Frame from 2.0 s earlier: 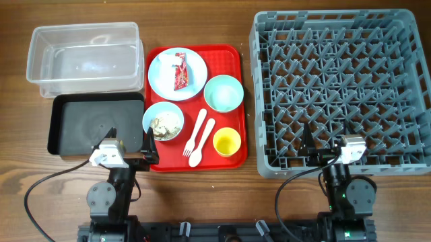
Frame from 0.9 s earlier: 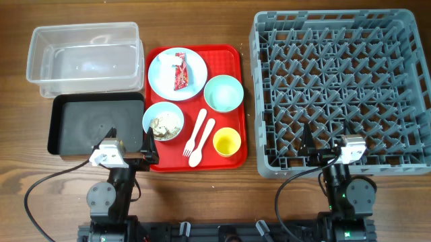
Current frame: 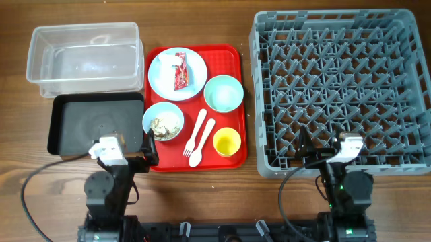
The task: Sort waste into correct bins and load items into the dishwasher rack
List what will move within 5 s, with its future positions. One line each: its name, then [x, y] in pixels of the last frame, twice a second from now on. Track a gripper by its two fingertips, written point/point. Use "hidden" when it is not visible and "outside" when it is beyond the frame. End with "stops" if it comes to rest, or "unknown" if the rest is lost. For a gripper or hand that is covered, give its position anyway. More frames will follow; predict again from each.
red wrapper: [181, 71] [181, 71] [181, 71] hidden [98, 72] [96, 71] [94, 70] hidden [84, 71] stops
crumpled white napkin: [170, 61] [170, 61] hidden hidden [172, 64] hidden hidden [121, 68] [133, 63] stops
light blue bowl: [163, 121] [163, 121] [163, 121] [163, 121] [163, 121] [163, 121] [163, 121] [163, 121] [163, 121] [164, 122] [135, 114]
rice and food scraps: [165, 126] [165, 126] [165, 126] [165, 126] [165, 126] [165, 126] [165, 126] [165, 126] [165, 126] [166, 127] [136, 119]
robot's left gripper: [117, 132]/[151, 130] [117, 120]/[151, 112] [155, 55]/[186, 53] [186, 81]/[186, 81] [107, 43]/[108, 42] [165, 50]/[190, 46] [173, 69]/[173, 68] [105, 50]/[112, 44] [161, 102]/[181, 97] [185, 122]/[186, 122] [156, 105]/[156, 105]
robot's right gripper: [302, 127]/[335, 127] [306, 117]/[342, 121] stops

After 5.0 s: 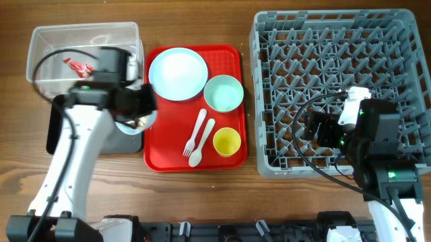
light blue bowl: [135, 114] [126, 114] [118, 107] [164, 106] [171, 124] stops
rice and food scraps: [136, 119] [118, 132] stops
yellow cup: [227, 142] [227, 142] [227, 142] [227, 142] [227, 142] [230, 139] [242, 123] [255, 108] [285, 112] [319, 122] [331, 126]
robot's left gripper: [156, 105]/[156, 105] [122, 104]/[122, 104] [105, 95]/[105, 95] [166, 100]/[166, 100] [180, 123]/[195, 124] [212, 132]/[227, 136] [222, 82]/[222, 82] [254, 109]/[254, 109] [253, 110]/[255, 108] [151, 100]/[166, 95] [138, 99]/[157, 92]
robot's right gripper: [306, 115]/[342, 118] [306, 115]/[342, 119] [306, 116]/[342, 119] [306, 116]/[342, 119] [306, 116]/[341, 119] [305, 117]/[341, 120] [281, 109]/[309, 103] [258, 117]/[259, 100] [258, 115]/[259, 103] [298, 110]/[320, 110] [318, 123]/[341, 129]

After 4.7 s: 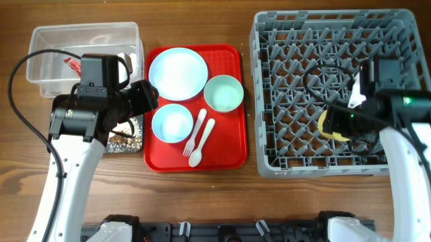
yellow cup: [334, 126] [329, 126] [323, 127] [319, 128] [319, 127] hidden hidden hidden hidden hidden hidden
mint green bowl: [224, 93] [224, 93] [224, 93] [224, 93] [224, 93] [224, 93] [224, 93] [226, 104] [228, 117] [226, 118] [223, 122]
robot's left gripper: [138, 99]/[157, 92] [137, 99]/[157, 92] [137, 99]/[157, 92] [137, 99]/[157, 92] [137, 99]/[157, 92] [136, 99]/[158, 92] [126, 114]/[151, 104] [115, 117]/[141, 103] stops
robot's right gripper: [326, 125]/[350, 131] [315, 124]/[337, 130] [313, 122]/[336, 127] [309, 121]/[340, 128] [252, 124]/[255, 123] [258, 149]/[261, 149] [230, 84]/[248, 79] [222, 109]/[239, 102] [222, 107]/[243, 100] [235, 120]/[247, 118] [242, 121]/[243, 121]

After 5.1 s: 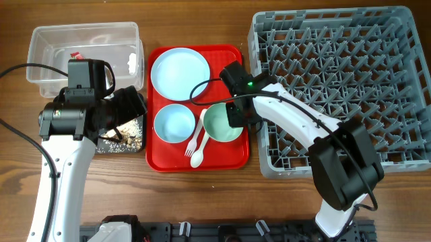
light blue bowl: [174, 123] [174, 123] [174, 123] [174, 123] [174, 123] [177, 126] [248, 82] [337, 27] [323, 39] [302, 54] [301, 59]
yellow cup: hidden hidden [323, 130] [323, 130] [323, 130] [324, 130] [323, 130] [323, 130] [326, 132] [330, 134] [330, 135]
mint green bowl: [223, 122] [257, 76] [290, 30] [284, 35] [276, 52] [275, 55] [275, 55] [275, 55] [270, 61] [269, 66] [268, 67]
robot's left gripper: [114, 116]/[141, 102] [114, 116]/[141, 101] [113, 114]/[142, 99] [113, 114]/[142, 99] [113, 114]/[142, 99] [73, 139]/[101, 111] [73, 139]/[101, 111] [75, 134]/[102, 107] stops
robot's right gripper: [242, 121]/[243, 121] [256, 69]/[257, 69] [309, 17]/[310, 17] [297, 39]/[298, 39] [242, 68]/[267, 62] [187, 133]/[199, 130] [265, 56]/[265, 56] [350, 25]/[351, 25] [333, 47]/[333, 47] [283, 69]/[307, 66] [262, 116]/[274, 115]

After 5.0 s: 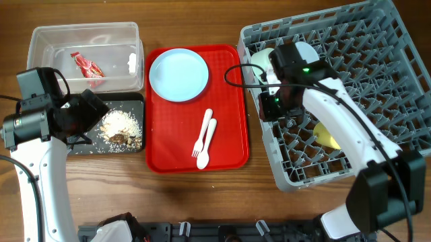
light blue bowl: [301, 59] [304, 55] [308, 50] stops
yellow cup: [330, 135] [324, 132] [319, 126] stops
mint green bowl: [268, 67] [271, 59] [275, 50] stops
white plastic spoon: [207, 144] [207, 144] [207, 144] [207, 144] [207, 144] [220, 143] [247, 125] [269, 113] [266, 118] stops
white plastic fork: [202, 133] [202, 133] [202, 133] [202, 133] [202, 133] [202, 133] [202, 133] [202, 133] [203, 133] [207, 134] [223, 121]
robot's right gripper: [262, 116]/[274, 115] [262, 108]/[264, 108] [259, 92]/[264, 93] [241, 88]/[260, 87] [205, 142]/[223, 140] [218, 144]/[222, 144] [230, 125]/[232, 125] [270, 116]/[272, 116] [246, 86]/[264, 86] [197, 137]/[215, 134] [218, 137]/[219, 137]

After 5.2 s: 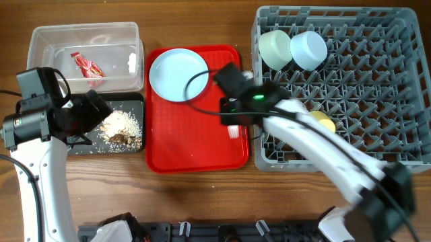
white plastic fork: [232, 112] [267, 122] stops
light blue plate: [178, 75] [178, 75] [178, 75] [178, 75] [190, 87] [195, 103] [207, 90] [241, 86] [280, 86] [298, 85] [299, 84]
robot's left gripper: [78, 132]/[106, 107] [78, 132]/[106, 107] [78, 132]/[106, 107] [78, 132]/[107, 107] [80, 131]/[108, 106] [80, 131]/[108, 106] [80, 131]/[108, 106] [87, 125]/[115, 101] [88, 124]/[116, 101] [118, 106]/[150, 95] [128, 127]/[164, 125]
robot's right gripper: [234, 113]/[235, 113] [265, 112]/[277, 112] [210, 58]/[230, 57] [193, 85]/[211, 86] [211, 98]/[222, 99] [225, 110]/[226, 110] [232, 100]/[232, 100] [349, 76]/[350, 76] [336, 84]/[336, 84] [290, 75]/[329, 77] [289, 111]/[326, 107]

